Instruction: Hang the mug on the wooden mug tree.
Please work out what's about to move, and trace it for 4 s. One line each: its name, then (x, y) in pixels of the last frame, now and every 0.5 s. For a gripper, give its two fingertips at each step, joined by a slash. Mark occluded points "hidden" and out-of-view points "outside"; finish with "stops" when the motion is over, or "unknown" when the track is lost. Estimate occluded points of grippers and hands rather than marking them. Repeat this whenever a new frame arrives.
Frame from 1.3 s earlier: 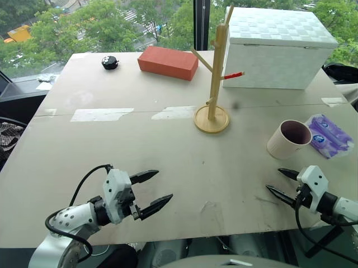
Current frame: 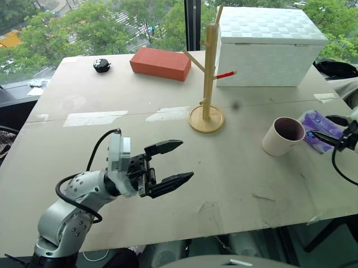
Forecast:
pale pink mug: (284, 137) (280, 137) (278, 133) (267, 105) (252, 88) (237, 85) (227, 90) (226, 94) (227, 96)
left gripper: (183, 142)/(194, 173) (180, 146)/(192, 177) (178, 145)/(193, 175) (166, 144)/(182, 172) (154, 151)/(172, 176) (148, 153)/(166, 179) (143, 153)/(162, 179) (142, 151)/(159, 178) (138, 170)/(156, 188)
right gripper: (325, 117)/(310, 131) (296, 118)/(288, 128) (284, 119)/(281, 125) (274, 90)/(272, 94) (257, 69)/(255, 73) (242, 65)/(240, 68) (237, 63)/(231, 75) (271, 73)/(261, 90) (294, 133)/(282, 147)

